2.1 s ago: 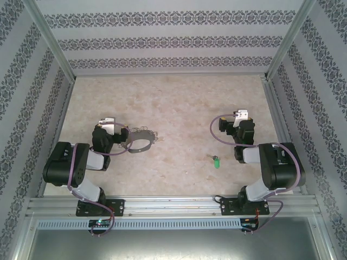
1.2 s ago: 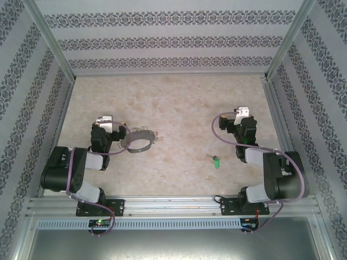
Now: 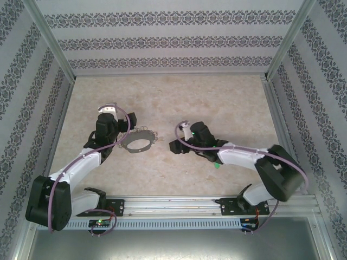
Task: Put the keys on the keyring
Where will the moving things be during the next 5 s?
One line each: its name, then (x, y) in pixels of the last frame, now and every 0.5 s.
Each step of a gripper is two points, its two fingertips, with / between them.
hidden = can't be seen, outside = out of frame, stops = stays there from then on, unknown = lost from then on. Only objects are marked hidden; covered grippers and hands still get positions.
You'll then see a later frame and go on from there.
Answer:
robot's right gripper: (170, 144)/(179, 140) (152, 149)/(158, 146) (152, 150)/(158, 146) (152, 146)/(157, 142) (152, 147)/(157, 142) (151, 145)/(157, 140) (151, 144)/(156, 139) (152, 149)/(156, 144) (152, 147)/(157, 142) (152, 145)/(154, 142) (154, 141)/(154, 141)

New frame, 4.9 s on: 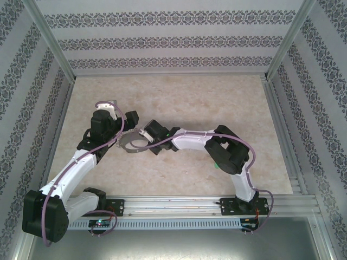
grey metal plate with keyrings: (136, 140) (144, 137) (157, 135) (164, 132) (166, 132) (166, 133) (166, 134) (166, 136) (166, 139) (168, 141) (169, 143)
robot's left gripper: (118, 115)/(135, 113) (121, 113)/(136, 111) (134, 108)/(145, 109) (155, 110)/(167, 115) (165, 113)/(171, 116) (173, 119)/(175, 121) (176, 122)/(178, 124) (175, 119)/(178, 122) (176, 117)/(179, 121) (177, 122)/(179, 126) (178, 124)/(178, 126)
robot's right gripper: (153, 143)/(153, 143) (158, 134)/(158, 134) (167, 127)/(167, 127) (176, 124)/(176, 123) (180, 121)/(180, 121) (180, 124)/(180, 124) (179, 125)/(179, 124) (179, 125)/(179, 125) (179, 128)/(179, 128) stops

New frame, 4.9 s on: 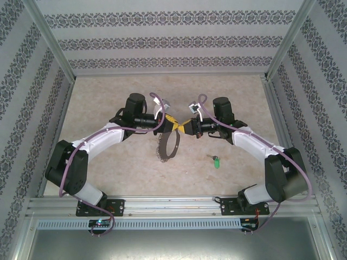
grey metal plate with keyrings: (169, 144) (170, 142) (188, 139) (186, 138) (185, 137) (183, 137) (182, 137) (181, 137) (180, 134) stops
robot's left gripper: (177, 124)/(178, 126) (179, 124)/(179, 124) (179, 130)/(179, 130) (181, 124)/(181, 124) (181, 122)/(181, 122) (183, 122)/(183, 122) (183, 121)/(183, 121) (183, 120)/(183, 120) (182, 117)/(182, 117) (165, 100)/(176, 113) (154, 95)/(169, 103)
robot's right gripper: (179, 128)/(179, 128) (180, 127)/(180, 127) (184, 119)/(187, 115) (192, 117)/(197, 115) (190, 119)/(194, 116) (186, 124)/(190, 121) (182, 126)/(184, 124) (182, 123)/(183, 123) (182, 122)/(183, 122) (183, 120)/(183, 120) (184, 117)/(185, 117)

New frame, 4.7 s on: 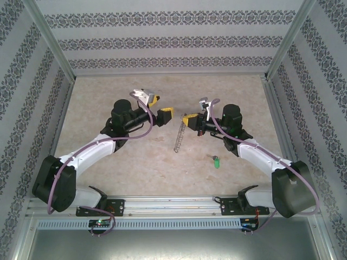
robot's left gripper: (160, 98)/(173, 109) (155, 96)/(170, 104) (165, 101)/(174, 108) (174, 108)/(177, 111) (179, 110)/(180, 112) (179, 111)/(180, 113) (179, 111)/(180, 112) (180, 111)/(181, 111) (180, 112)/(180, 112) (178, 117)/(178, 117) (177, 117)/(177, 118)
robot's right gripper: (183, 119)/(184, 119) (185, 116)/(186, 115) (185, 114)/(185, 113) (182, 115)/(182, 115) (182, 114)/(182, 114) (182, 114)/(182, 114) (182, 114)/(182, 113) (181, 114)/(182, 113) (181, 113)/(181, 113) (192, 108)/(197, 104) (189, 118)/(194, 114)

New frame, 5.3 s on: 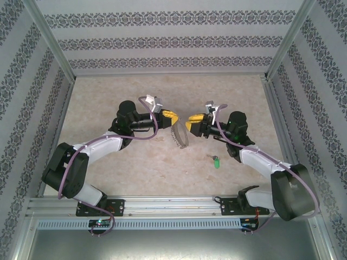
robot's left gripper: (178, 117)/(178, 118) (178, 119)/(178, 120) (179, 120)/(179, 120) (178, 117)/(179, 120) (173, 110)/(175, 115) (177, 113)/(178, 117) (179, 113)/(179, 117) (180, 115)/(180, 117) (180, 116)/(180, 116) (178, 118)/(178, 118) (176, 122)/(176, 123)
robot's right gripper: (186, 123)/(189, 119) (182, 122)/(184, 118) (180, 120)/(181, 119) (180, 119)/(180, 119) (184, 117)/(184, 117) (184, 115)/(184, 114) (182, 115)/(182, 114) (182, 114)/(182, 114) (184, 113)/(187, 108) (201, 108)/(205, 107) (203, 116)/(209, 117)

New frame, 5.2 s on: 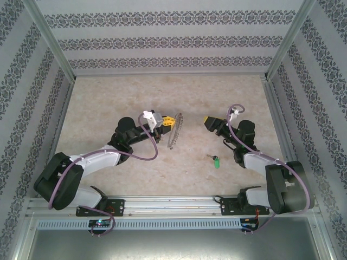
robot's right gripper: (205, 117)/(211, 118) (211, 120)/(223, 126) (228, 122)/(247, 129) (237, 126)/(257, 134) (225, 139)/(237, 144) (218, 152)/(223, 155) (219, 156)/(223, 159) stops

